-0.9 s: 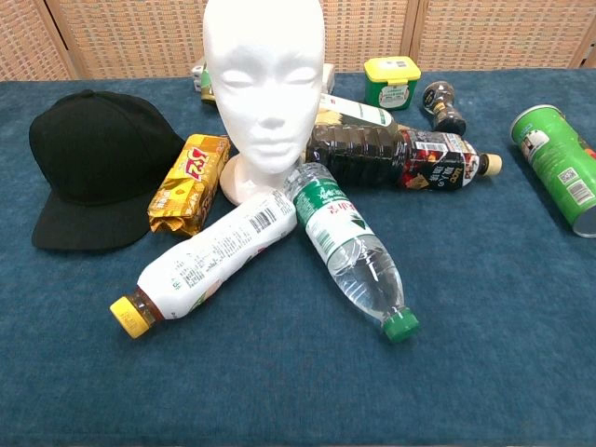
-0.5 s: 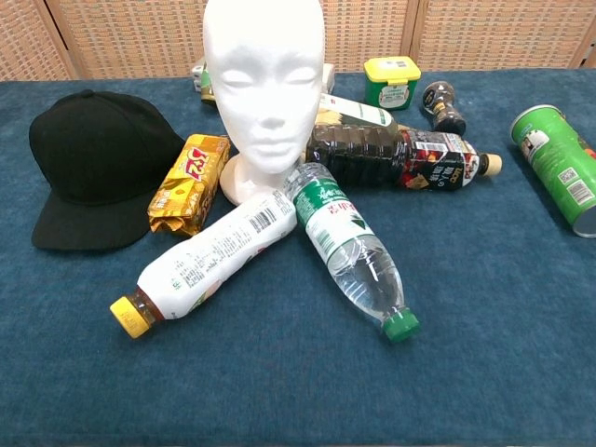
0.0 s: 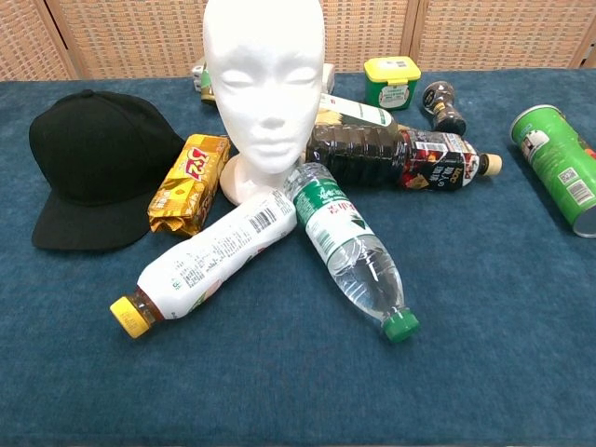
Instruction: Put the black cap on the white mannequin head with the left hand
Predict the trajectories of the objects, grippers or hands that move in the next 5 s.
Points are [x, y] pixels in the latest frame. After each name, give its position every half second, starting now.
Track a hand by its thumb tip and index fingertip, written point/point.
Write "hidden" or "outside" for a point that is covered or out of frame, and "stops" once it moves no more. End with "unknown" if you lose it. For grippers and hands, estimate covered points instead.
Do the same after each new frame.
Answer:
black cap: [101, 168] [101, 168] [101, 168] [101, 168] [101, 168] [101, 168] [105, 161] [114, 138] [119, 115] [109, 102] [89, 94]
five-fingered robot hand: outside outside [10, 245]/[0, 212] [37, 248]/[25, 216] [60, 251]/[46, 220] [72, 253]/[58, 222] [84, 245]/[70, 216] [95, 199]/[78, 170] [95, 158]/[81, 129] [76, 128]/[71, 103] [51, 112]/[48, 85]

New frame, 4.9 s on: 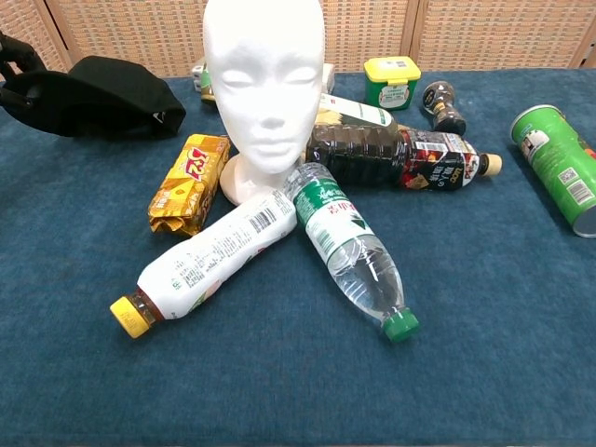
black cap: [94, 99] [71, 74] [58, 47] [82, 14] [158, 0] [231, 0] [260, 0] [262, 0] [251, 0] [251, 12] [249, 17]
five-fingered robot hand: [51, 112]/[48, 85] outside outside outside outside outside outside outside outside [189, 13]/[177, 0] [185, 36]/[162, 0]

